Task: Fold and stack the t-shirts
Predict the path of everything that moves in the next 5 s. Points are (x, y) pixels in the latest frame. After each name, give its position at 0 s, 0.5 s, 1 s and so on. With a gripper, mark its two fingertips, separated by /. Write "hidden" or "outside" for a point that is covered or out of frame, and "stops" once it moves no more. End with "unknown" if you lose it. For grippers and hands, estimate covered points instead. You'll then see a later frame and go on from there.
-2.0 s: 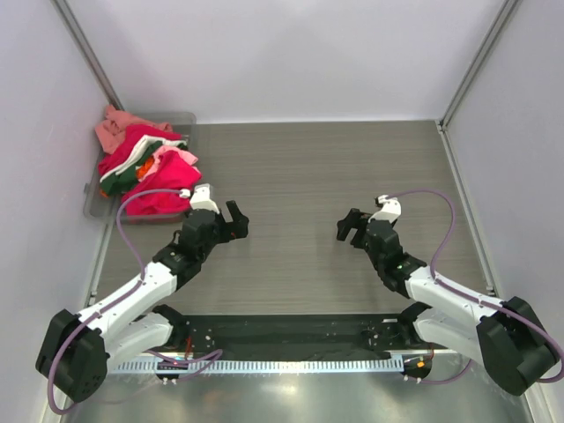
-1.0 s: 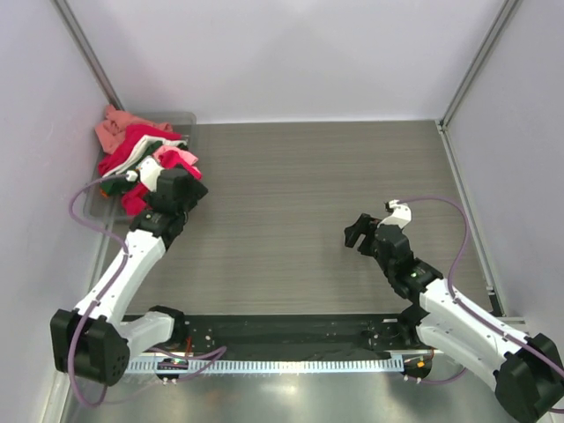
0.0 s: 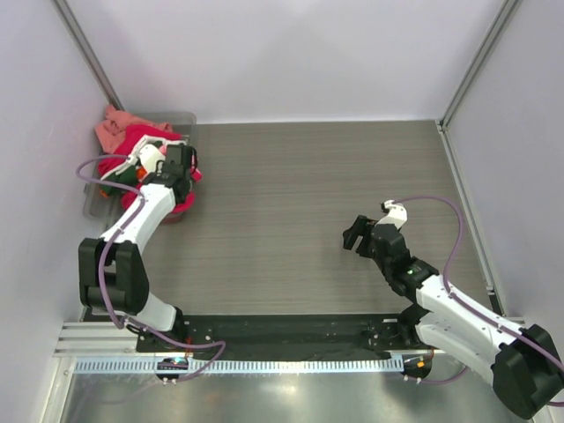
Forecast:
bright red t-shirt: (163, 187) (163, 187) (149, 150) (224, 145) (363, 163) (309, 207) (291, 220) (286, 222) (291, 221) (299, 221) (313, 226)
robot's left gripper: (170, 195)/(181, 184) (174, 193)/(174, 193) (123, 125)/(123, 125) (173, 58)/(173, 58) (331, 94)/(331, 94) (250, 172)/(250, 172) (207, 218)/(207, 218) (174, 239)/(196, 224) (176, 239)/(201, 224) (207, 236)/(236, 230) (265, 238)/(289, 247)
robot's right gripper: (345, 233)/(367, 238) (345, 234)/(367, 238) (345, 234)/(367, 239) (345, 233)/(368, 237) (352, 228)/(374, 233) (358, 227)/(380, 234) (353, 237)/(371, 241) (364, 228)/(375, 232) (364, 225)/(367, 227) (402, 193)/(402, 193) (413, 194)/(413, 194)

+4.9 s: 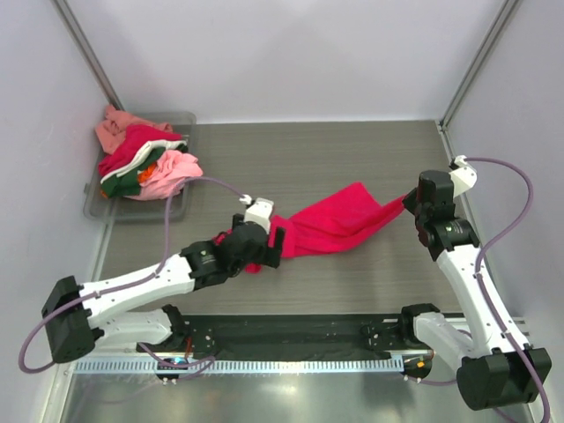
bright red t-shirt: (313, 226) (313, 226) (313, 226) (311, 228) (293, 192) (295, 178) (301, 235) (290, 231) stops
robot's left gripper: (256, 238)/(282, 247) (294, 234)/(310, 242) (285, 235)/(291, 238) (270, 225)/(270, 225) (203, 161)/(203, 161) (136, 143)/(136, 143) (179, 162)/(179, 162) (209, 177)/(209, 177) (200, 184)/(200, 184) stops
robot's right gripper: (414, 193)/(414, 193) (414, 195)/(414, 195) (414, 198)/(414, 198) (413, 199)/(413, 199) (417, 159)/(417, 159) (457, 115)/(457, 115) (429, 139)/(429, 139) (378, 163)/(398, 179) (356, 244)/(371, 250) (344, 266)/(356, 270) (340, 266)/(341, 266)

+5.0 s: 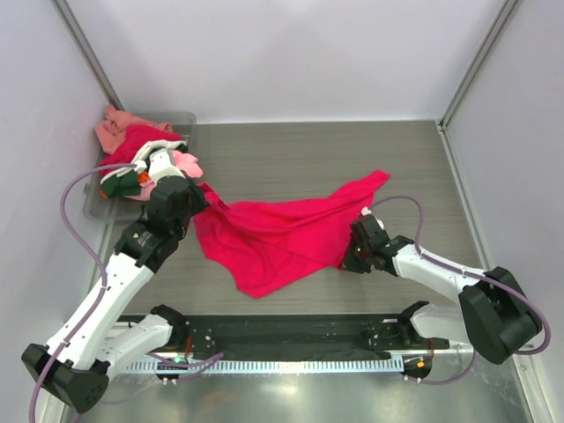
bright red t-shirt: (286, 233) (289, 240) (321, 242) (337, 245) (337, 245) (337, 245) (332, 246) (286, 200) (269, 172) (301, 246) (284, 165)
robot's left gripper: (202, 188)/(202, 188) (228, 206)/(228, 206) (266, 264)/(298, 264) (274, 237)/(299, 238) (294, 249)/(315, 257) (291, 254)/(295, 256) (256, 227)/(256, 227) (183, 136)/(183, 136) (99, 102)/(99, 102) (100, 95)/(100, 95) (187, 33)/(187, 33)
robot's right gripper: (341, 266)/(341, 266) (407, 193)/(407, 193) (440, 215)/(440, 215) (440, 227)/(440, 227) (434, 230)/(434, 230) (432, 231)/(432, 231) (424, 227)/(424, 227) (396, 133)/(396, 133) (464, 105)/(464, 105) (502, 142)/(502, 142) (416, 122)/(416, 122)

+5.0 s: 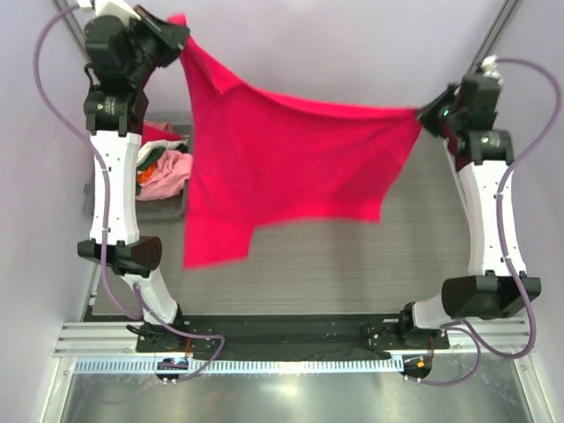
bright red t-shirt: (282, 159) (293, 87) (310, 154) (309, 185) (313, 196) (310, 194) (309, 190) stops
robot's left gripper: (184, 25)/(184, 25) (189, 30)/(189, 30) (214, 131)/(214, 131) (218, 199)/(218, 199) (220, 213)/(220, 213) (223, 202)/(223, 202) (224, 193)/(224, 193) (227, 184)/(227, 184) (232, 179)/(232, 179) (243, 166)/(243, 166) (229, 176)/(252, 170)
robot's right gripper: (420, 111)/(420, 111) (415, 107)/(415, 107) (415, 172)/(415, 172) (426, 215)/(426, 215) (419, 252)/(419, 252) (417, 246)/(417, 246) (417, 220)/(417, 220) (413, 216)/(413, 216) (413, 209)/(413, 209) (410, 208)/(410, 208) (412, 197)/(421, 214)

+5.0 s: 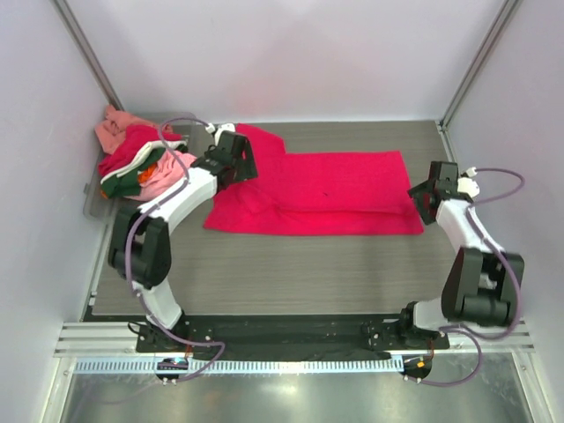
bright red t-shirt: (309, 188) (309, 188) (309, 188) (309, 188) (309, 189) (309, 189) (310, 187) (312, 174) (305, 163) (304, 191) (295, 119)
robot's left gripper: (228, 177)/(251, 171) (216, 218)/(237, 210) (217, 221)/(237, 209) (213, 231)/(229, 216) (215, 237)/(226, 223) (212, 231)/(216, 225) (213, 222)/(213, 222) (210, 172)/(210, 172) (158, 132)/(158, 132) (171, 113)/(171, 113) (171, 63)/(171, 63)
robot's right gripper: (413, 197)/(423, 214) (409, 230)/(416, 240) (408, 230)/(413, 239) (411, 229)/(411, 229) (412, 232)/(412, 232) (410, 233)/(410, 233) (410, 234)/(410, 234) (429, 180)/(429, 180) (469, 130)/(469, 130) (457, 119)/(457, 119) (445, 70)/(445, 70)

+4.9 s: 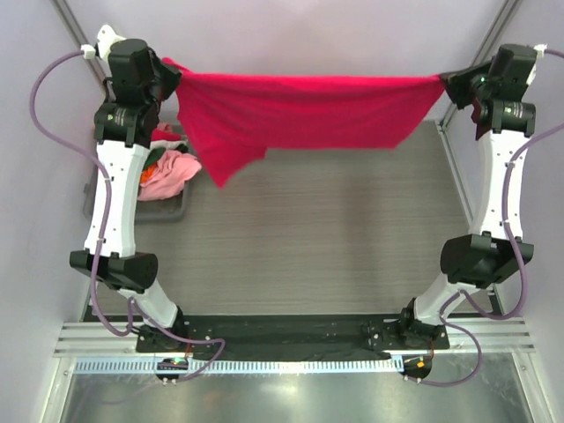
bright red t-shirt: (295, 115) (297, 149) (296, 193) (294, 204) stops
robot's left gripper: (173, 67)/(173, 67) (197, 143)/(197, 143) (200, 210)/(200, 210) (180, 244)/(193, 225) (182, 225)/(202, 206) (198, 173)/(219, 157) (215, 150)/(235, 137) (215, 145)/(235, 131) stops
robot's right gripper: (445, 76)/(445, 76) (408, 154)/(408, 154) (403, 217)/(403, 217) (411, 233)/(418, 250) (408, 204)/(418, 216) (388, 170)/(399, 179) (385, 158)/(394, 165) (380, 158)/(387, 163) (381, 160)/(390, 165) (383, 163)/(394, 169) (381, 163)/(387, 167)

